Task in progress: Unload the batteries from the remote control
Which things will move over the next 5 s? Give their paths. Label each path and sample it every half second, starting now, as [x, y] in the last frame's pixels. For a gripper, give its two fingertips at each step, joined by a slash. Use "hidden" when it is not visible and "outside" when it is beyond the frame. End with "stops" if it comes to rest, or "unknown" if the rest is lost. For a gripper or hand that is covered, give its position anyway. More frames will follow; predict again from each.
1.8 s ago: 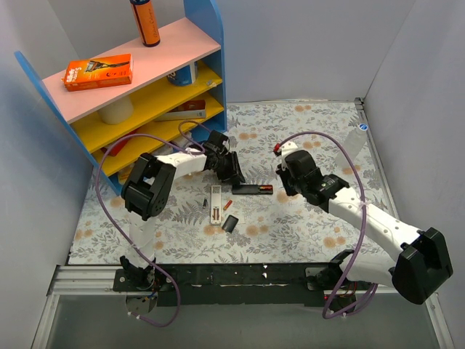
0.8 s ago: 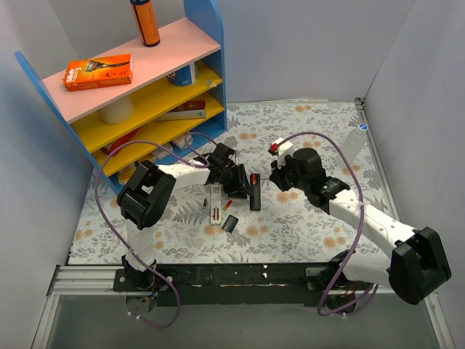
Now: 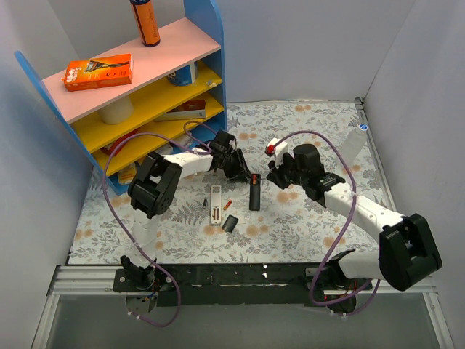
thin clear-handled screwdriver: [272, 179] [272, 177] [274, 174] [274, 179] [274, 182] [273, 185] [271, 188] [269, 190] [268, 190] [269, 188] [276, 177]
robot's right gripper: [268, 176]/[269, 174] [267, 174]/[268, 172] [270, 171]/[271, 170] [270, 176]/[271, 175] [272, 179]/[273, 178] [273, 183]/[273, 182] [273, 190]/[274, 189] [270, 196]/[271, 195] [268, 192]/[269, 191] [267, 188]/[268, 187] [277, 176]/[279, 176]

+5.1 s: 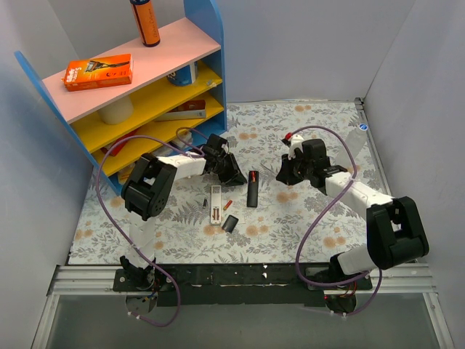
thin clear-handled screwdriver: [277, 175] [274, 180] [272, 180] [272, 181] [272, 182] [270, 185] [268, 185] [266, 184] [258, 183] [266, 179] [267, 180]
robot's left gripper: [242, 183]/[245, 181] [243, 180]/[246, 178] [244, 179]/[247, 178] [244, 179]/[247, 178] [245, 179]/[247, 178] [245, 179]/[247, 177] [245, 179]/[247, 177] [242, 179]/[245, 177] [233, 176]/[237, 174] [228, 172]/[233, 169] [228, 174]/[232, 172]
robot's right gripper: [278, 177]/[279, 176] [274, 183]/[276, 182] [272, 182]/[273, 182] [272, 183]/[273, 183] [272, 184]/[273, 183] [270, 187]/[271, 186] [267, 188]/[268, 188] [264, 186]/[266, 186] [258, 184]/[259, 183] [264, 180]/[266, 179] [266, 183]/[267, 182]

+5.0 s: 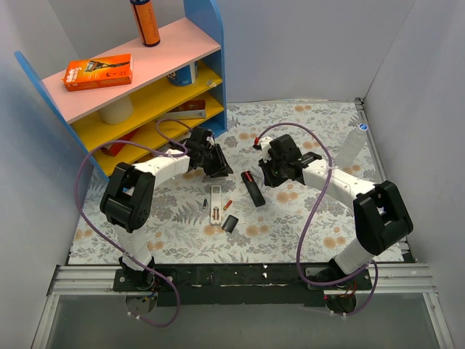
red-orange battery: [247, 177] [243, 180] [241, 185] [241, 194] [242, 194] [242, 195] [242, 191] [244, 188] [246, 185] stops
thin clear-handled screwdriver: [267, 180] [264, 182] [262, 187] [264, 196] [264, 199] [265, 202] [265, 199] [267, 193] [269, 187] stops
robot's left gripper: [228, 174]/[232, 172] [227, 175]/[232, 173] [227, 178]/[231, 175] [227, 178]/[232, 175] [228, 179]/[233, 177] [230, 182]/[235, 180] [228, 181]/[234, 178] [234, 180]/[238, 178] [238, 185]/[242, 183] [242, 183]/[244, 182] [242, 183]/[244, 182]
robot's right gripper: [266, 183]/[267, 182] [264, 186]/[265, 185] [260, 189]/[261, 188] [264, 198]/[265, 197] [269, 196]/[271, 195] [269, 207]/[270, 206] [261, 197]/[262, 197] [265, 185]/[266, 184] [269, 188]/[270, 188] [270, 187]/[271, 186] [268, 190]/[269, 189]

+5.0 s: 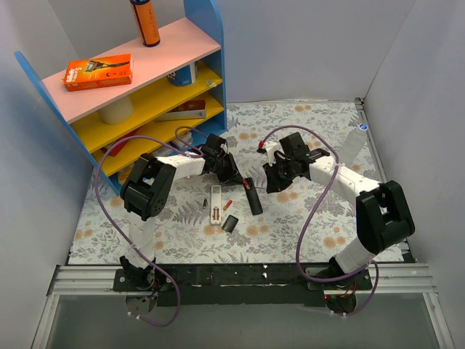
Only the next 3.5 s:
red-orange battery: [246, 184] [245, 183] [240, 183] [234, 185] stops
thin clear-handled screwdriver: [268, 188] [267, 188] [264, 187] [269, 186] [283, 188] [284, 195] stops
robot's left gripper: [242, 183]/[244, 182] [241, 183]/[243, 182] [233, 181]/[236, 180] [228, 172]/[233, 170] [208, 158]/[230, 155] [193, 183]/[215, 184] [184, 175]/[208, 177] [183, 174]/[204, 174]
robot's right gripper: [268, 190]/[269, 190] [267, 191]/[268, 190] [264, 188]/[265, 188] [266, 187]/[267, 186] [286, 193]/[287, 192] [287, 204]/[289, 204] [280, 199]/[301, 194] [284, 180]/[306, 173]

